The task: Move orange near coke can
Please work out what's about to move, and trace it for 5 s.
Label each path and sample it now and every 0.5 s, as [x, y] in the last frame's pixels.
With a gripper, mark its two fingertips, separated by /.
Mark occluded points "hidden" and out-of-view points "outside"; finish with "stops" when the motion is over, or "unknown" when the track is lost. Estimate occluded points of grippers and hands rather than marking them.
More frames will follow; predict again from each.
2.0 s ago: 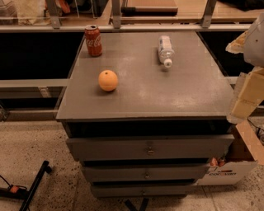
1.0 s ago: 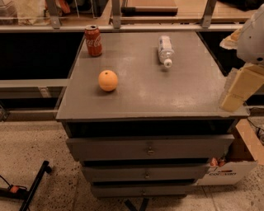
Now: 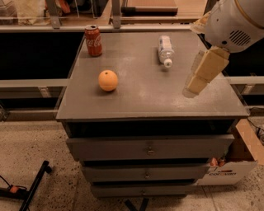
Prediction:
orange: [108, 80] [108, 80] [108, 80] [108, 80] [108, 80] [108, 80] [108, 80] [107, 78] [103, 73] [107, 68] [119, 57]
robot gripper: [189, 94]/[191, 28] [170, 92]/[174, 31] [152, 91]/[156, 33] [135, 90]/[139, 37] [118, 91]/[125, 44] [113, 96]/[120, 52] [107, 98]/[115, 57] [102, 93]/[110, 61] [99, 86]/[105, 67] [103, 81]/[108, 65] [114, 69]/[120, 54]

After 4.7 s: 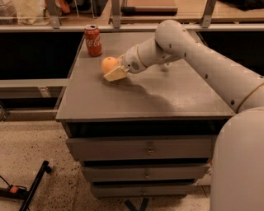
orange: [111, 66] [124, 53] [127, 47] [125, 45] [124, 46] [123, 47] [121, 46] [118, 43] [116, 41] [114, 43] [112, 44]
robot gripper: [106, 77]/[111, 63] [119, 65]/[124, 50] [121, 60]/[126, 44] [119, 58]/[125, 43] [118, 59]/[124, 44] [117, 59]/[123, 45] [115, 57]/[121, 44] [112, 54]/[118, 41] [110, 52]/[116, 40] [109, 54]/[114, 41] [107, 55]/[112, 43]

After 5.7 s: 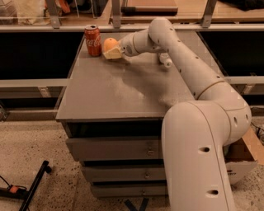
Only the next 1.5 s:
robot gripper: [105, 56]/[111, 44] [103, 59]/[111, 43] [101, 62]/[112, 41] [99, 64]/[113, 40]

